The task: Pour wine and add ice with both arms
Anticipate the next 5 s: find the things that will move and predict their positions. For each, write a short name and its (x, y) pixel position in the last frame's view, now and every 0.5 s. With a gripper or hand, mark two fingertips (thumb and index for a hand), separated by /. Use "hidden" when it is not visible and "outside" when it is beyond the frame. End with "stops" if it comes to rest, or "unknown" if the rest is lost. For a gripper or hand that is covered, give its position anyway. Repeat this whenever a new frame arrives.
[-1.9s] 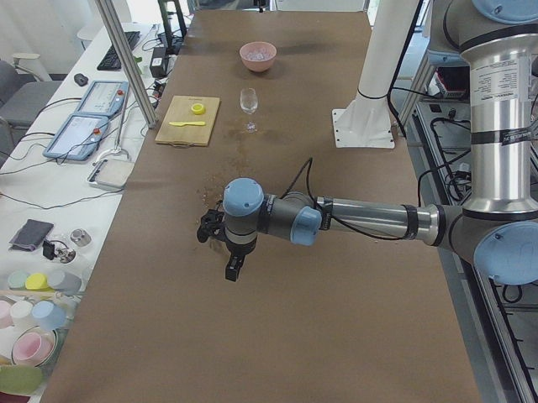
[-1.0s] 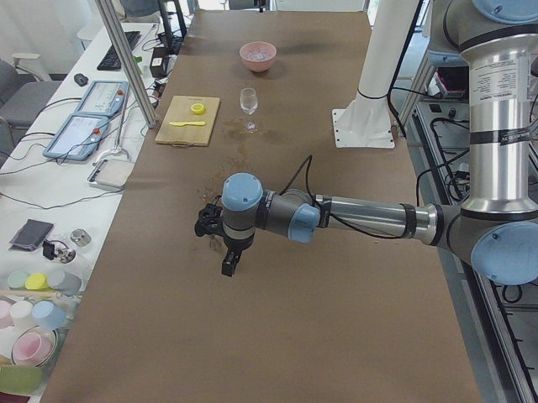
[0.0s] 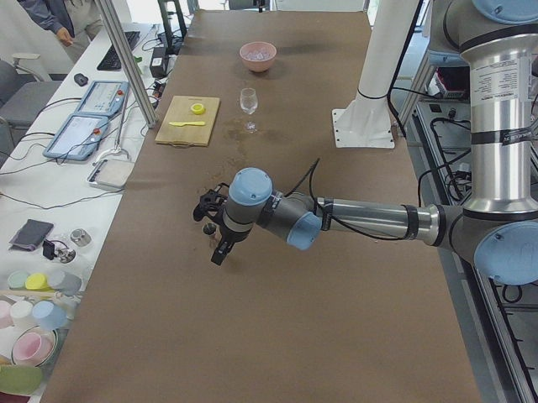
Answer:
hand on the left: (72, 41)/(69, 46) (76, 57)/(73, 62) (82, 67)/(81, 73) (87, 75)/(87, 81) (87, 75)/(87, 81) (87, 75)/(87, 81) (87, 76)/(87, 81) (87, 76)/(87, 81) (95, 61)/(98, 66) (107, 39)/(114, 44) (108, 38)/(115, 43)
robot's left gripper: (219, 260)/(235, 236) (221, 265)/(235, 240) (218, 265)/(229, 238) (213, 252)/(222, 227) (211, 255)/(222, 230) (210, 257)/(221, 234) (212, 253)/(223, 231) (211, 251)/(222, 229) (213, 251)/(222, 229) (213, 250)/(221, 229) (206, 247)/(214, 227)

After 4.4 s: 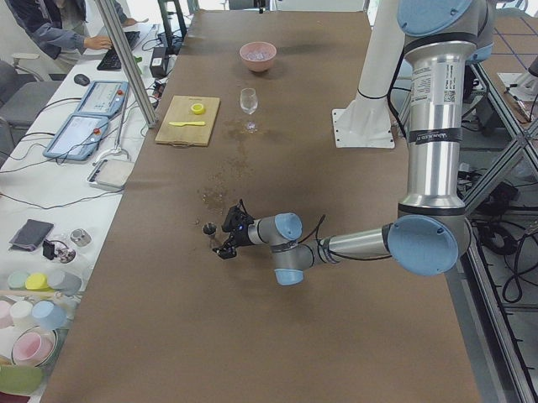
steel jigger: (211, 236) (211, 236) (210, 230) (209, 209) (207, 189) (212, 165) (226, 138) (240, 111) (246, 99) stops
hand on the left: (107, 39)/(113, 44) (108, 38)/(114, 43) (107, 42)/(112, 46) (99, 55)/(103, 60) (91, 68)/(93, 74) (89, 72)/(91, 77) (96, 62)/(100, 67) (103, 53)/(110, 57) (107, 46)/(114, 51) (108, 42)/(115, 46) (110, 38)/(116, 42)
robot's left gripper: (214, 250)/(222, 229) (206, 247)/(215, 227) (205, 249)/(212, 231) (206, 237)/(208, 232) (202, 211)/(204, 206) (210, 159)/(213, 154) (233, 122)/(235, 118) (238, 106)/(241, 105) (238, 101)/(241, 101) (240, 101)/(243, 102) (244, 104)/(248, 105)

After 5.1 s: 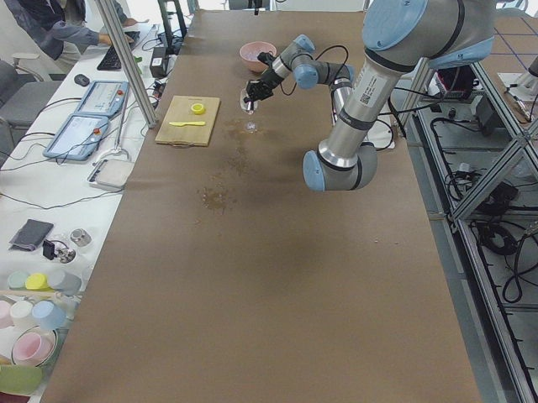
steel jigger: (248, 100) (247, 99) (244, 99) (241, 98) (238, 97) (238, 101) (239, 105) (235, 139) (230, 185) (225, 216) (225, 222)
hand on the left: (110, 37)/(116, 41) (109, 37)/(115, 41) (102, 48)/(107, 53) (95, 62)/(97, 67) (87, 75)/(87, 81) (87, 75)/(87, 81) (87, 75)/(87, 81) (87, 76)/(87, 81) (87, 76)/(87, 81) (88, 73)/(89, 79) (95, 59)/(98, 64)
robot's left gripper: (244, 103)/(248, 105) (244, 102)/(248, 105) (240, 103)/(244, 106) (237, 98)/(241, 102) (234, 98)/(238, 102) (232, 94)/(236, 97) (232, 106)/(236, 106) (227, 138)/(230, 135) (224, 188)/(227, 184) (219, 223)/(222, 218) (219, 232)/(222, 228)

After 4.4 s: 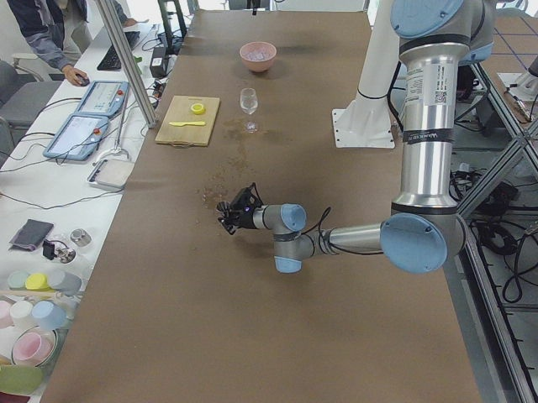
steel jigger: (224, 215) (225, 221) (226, 227) (227, 233) stops
hand on the left: (87, 76)/(87, 81) (94, 61)/(97, 66) (102, 46)/(106, 51) (104, 30)/(109, 34) (72, 2)/(75, 4) outside outside outside outside outside outside
robot's left gripper: (219, 220)/(223, 216) (219, 232)/(222, 228) (218, 234)/(223, 226) (217, 237)/(229, 217) (216, 245)/(228, 223) (221, 248)/(231, 222) (245, 274)/(251, 246) (261, 301)/(269, 273) stops
robot's right gripper: (253, 17)/(248, 11) (253, 18)/(248, 13) (254, 19)/(248, 13) (254, 19)/(248, 13) (254, 20)/(248, 14) (254, 21)/(248, 15) (252, 23)/(247, 18) (253, 30)/(250, 24) (259, 45)/(256, 39) (262, 55)/(259, 48) (261, 60)/(257, 53)

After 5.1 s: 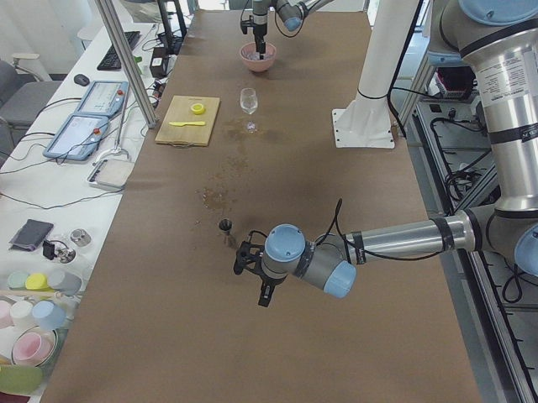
clear ice cube: (261, 57) (256, 56) (251, 54) (245, 64) (240, 79) (241, 83) (243, 87) (245, 94) (247, 102) (249, 108) (249, 108)
robot's left gripper: (263, 299)/(271, 271) (263, 299)/(271, 271) (262, 298)/(270, 270) (263, 298)/(271, 270) (263, 299)/(270, 271) (262, 299)/(270, 271) (262, 299)/(270, 271) (262, 298)/(269, 270) (258, 298)/(265, 269) (256, 295)/(262, 266) (237, 287)/(244, 259)
robot's right gripper: (261, 61)/(257, 54) (260, 60)/(258, 57) (254, 58)/(253, 56) (240, 59)/(240, 57) (238, 80)/(239, 79) (241, 88)/(242, 86) (241, 89)/(243, 87) (240, 85)/(243, 79) (242, 48)/(244, 43) (254, 22)/(251, 16) (260, 12)/(256, 6)

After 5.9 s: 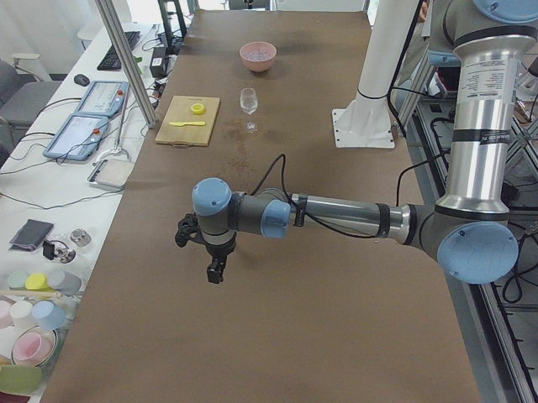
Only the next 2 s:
hand on the left: outside outside outside (424, 81)/(420, 88) (435, 100)/(430, 108)
robot's left gripper: (219, 279)/(229, 252) (226, 271)/(236, 244) (223, 268)/(232, 240) (222, 265)/(231, 237) (227, 265)/(236, 237)

